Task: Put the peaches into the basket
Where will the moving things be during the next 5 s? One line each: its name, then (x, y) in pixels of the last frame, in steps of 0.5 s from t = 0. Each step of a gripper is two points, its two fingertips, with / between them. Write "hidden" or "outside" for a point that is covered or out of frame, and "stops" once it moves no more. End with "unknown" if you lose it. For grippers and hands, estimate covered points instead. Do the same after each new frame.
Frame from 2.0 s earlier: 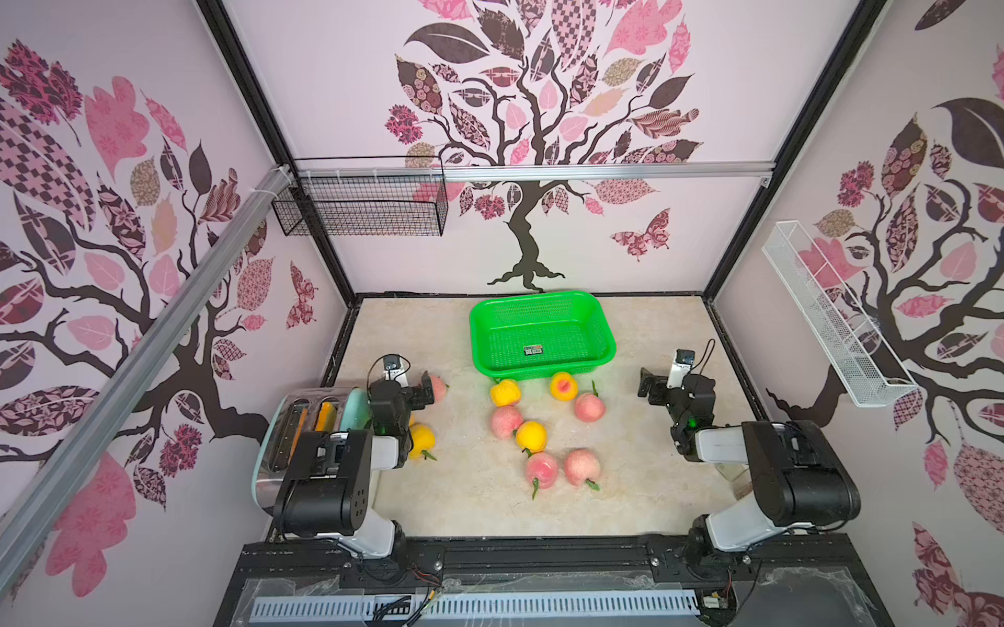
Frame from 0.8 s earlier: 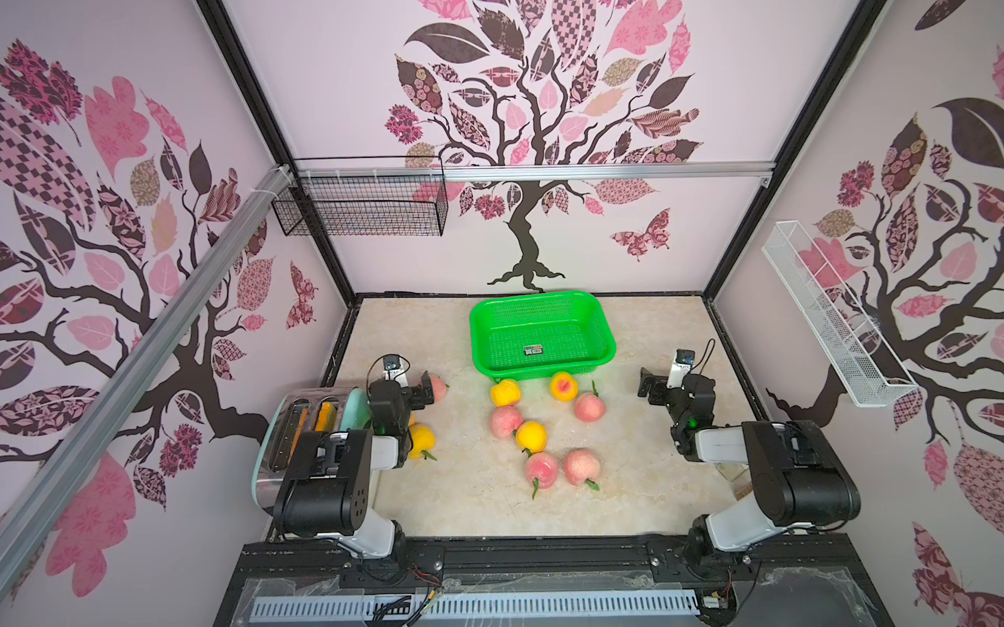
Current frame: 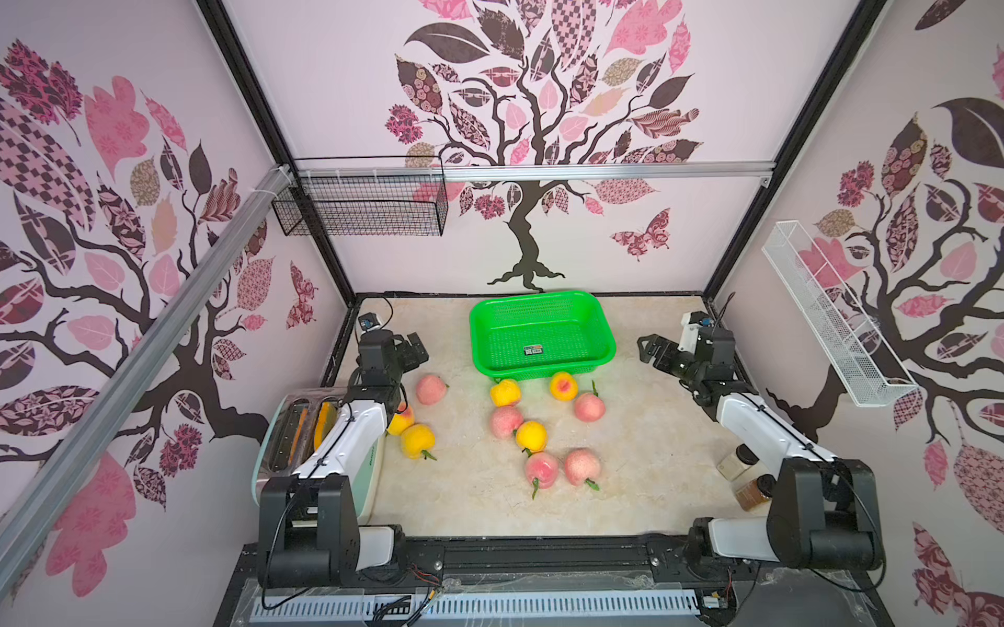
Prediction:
pink peach: (588, 408) (588, 408) (588, 408) (588, 408) (588, 408) (591, 407) (594, 406) (600, 390) (600, 357) (589, 326) (582, 323)
robot's left gripper: (380, 351)/(416, 336) (431, 354)/(461, 340) (436, 365)/(466, 350) (438, 365)/(467, 350) (439, 366)/(469, 351) (440, 367)/(469, 352) stops
robot's right gripper: (640, 340)/(670, 352) (597, 393)/(626, 403) (586, 410)/(616, 415) (581, 401)/(609, 405) (581, 408)/(603, 409) (582, 408)/(602, 409) (587, 407)/(608, 407) (594, 393)/(615, 393) (595, 361)/(617, 360) (581, 323)/(603, 322) (570, 316)/(591, 315)

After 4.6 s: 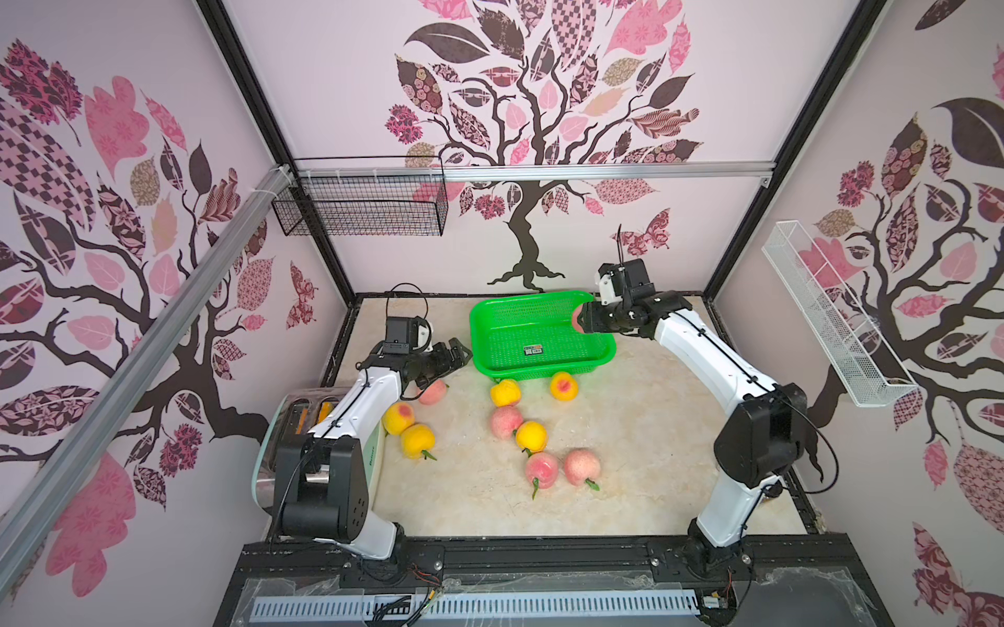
robot's left gripper: (443, 370)/(471, 354) (441, 374)/(469, 358) (440, 377)/(469, 360) (440, 378)/(469, 361) (440, 377)/(469, 361) (440, 377)/(469, 361) (447, 385)/(475, 369) (433, 399)/(467, 386) (411, 400)/(447, 388) (416, 390)/(451, 378) (413, 396)/(445, 384)
robot's right gripper: (579, 320)/(600, 319) (569, 315)/(590, 315) (566, 330)/(586, 330) (564, 334)/(586, 334) (563, 334)/(587, 334) (563, 328)/(590, 327) (580, 327)/(609, 326) (584, 360)/(611, 359) (587, 376)/(613, 376) stops

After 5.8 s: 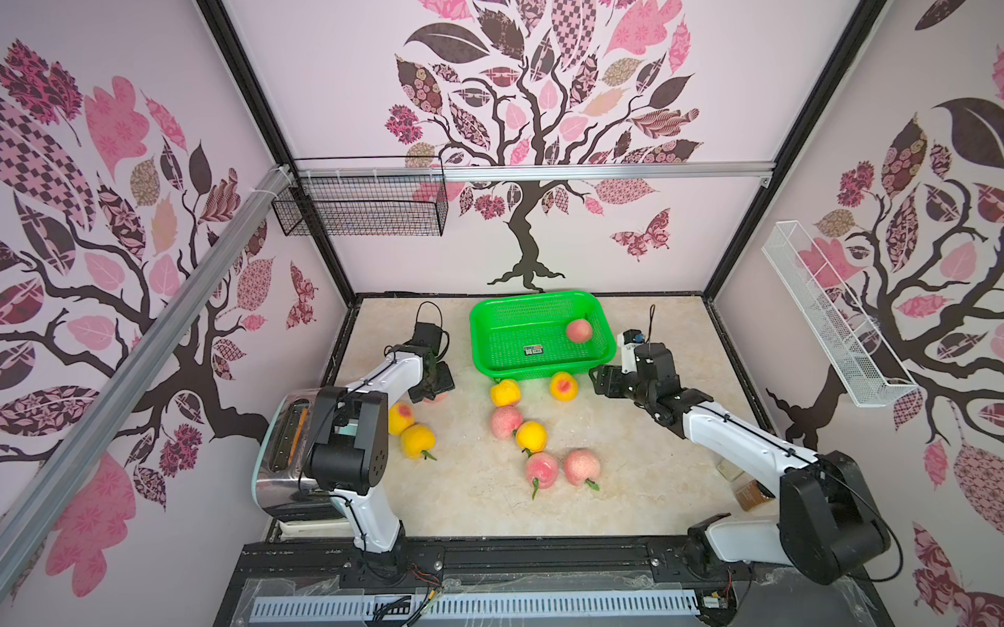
pink peach: (431, 389) (431, 386) (431, 373) hidden hidden (484, 309) (496, 315) (499, 324) stops
robot's left gripper: (423, 393)/(445, 385) (424, 391)/(446, 383) (423, 370)/(446, 362) (435, 341)/(458, 333) (454, 322)/(476, 314) (476, 312)/(497, 305) (485, 314)/(506, 308) (485, 326)/(505, 321) (486, 333)/(507, 328) stops

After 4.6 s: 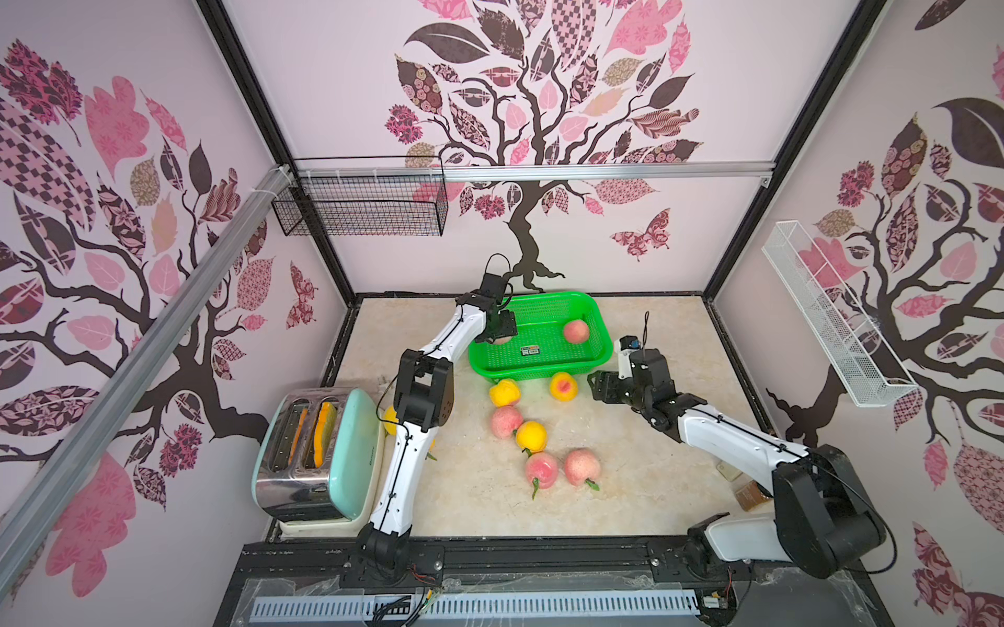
pink peach: (500, 331) (502, 331) (504, 331) (501, 341) (498, 351) stops
robot's left gripper: (485, 334)/(509, 329) (487, 334)/(511, 329) (486, 328)/(512, 323) (483, 324)/(511, 318) (464, 325)/(495, 320) (413, 374)/(447, 367) (391, 414)/(424, 399) (389, 419)/(417, 401) stops

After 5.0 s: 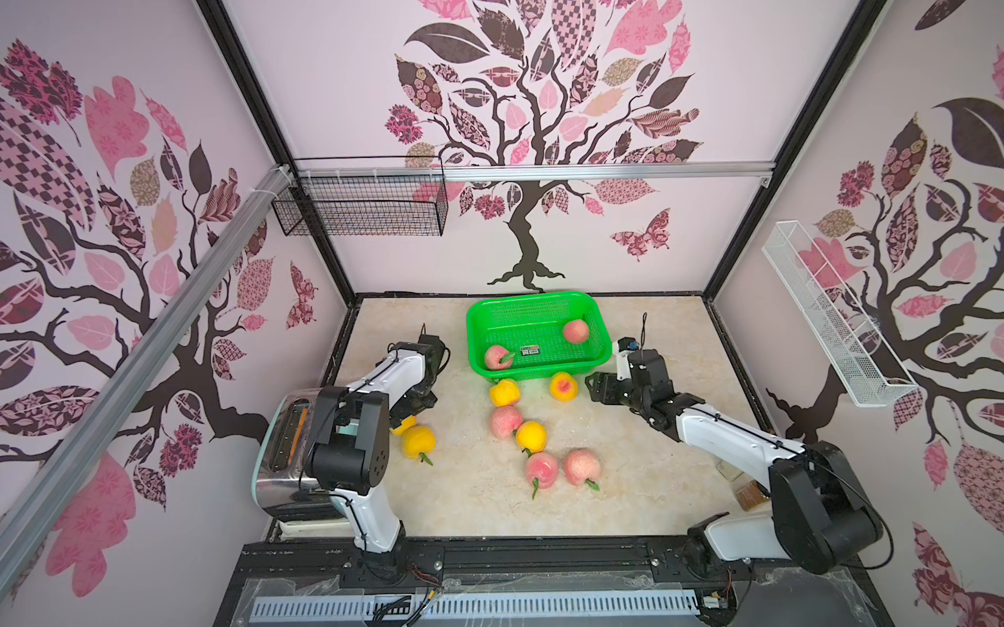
yellow peach with red blush: (402, 417) (403, 415) (405, 414) (408, 409) (413, 396) (424, 363) hidden (469, 317) (480, 317) (494, 318) (500, 314)
robot's left gripper: (387, 424)/(413, 408) (390, 425)/(415, 410) (393, 422)/(415, 408) (397, 418)/(419, 404) (396, 404)/(420, 390) (408, 368)/(434, 355) (424, 343)/(452, 332) (451, 321)/(478, 310) (474, 315)/(499, 305) (483, 321)/(506, 310) (486, 315)/(508, 304)

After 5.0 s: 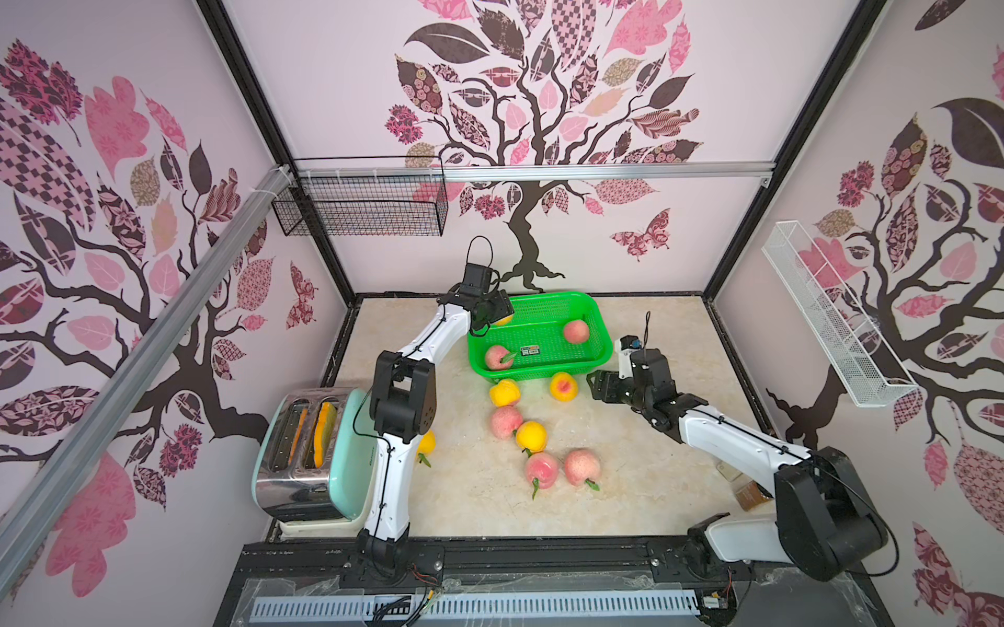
robot's left gripper: (486, 315)/(508, 304) (484, 327)/(507, 317) (484, 330)/(507, 320) (485, 331)/(509, 320) (486, 332)/(510, 321) (486, 332)/(511, 320) (485, 317)/(511, 305) (480, 320)/(508, 309) (454, 333)/(486, 324) (433, 374)/(466, 365) (407, 402)/(442, 387)

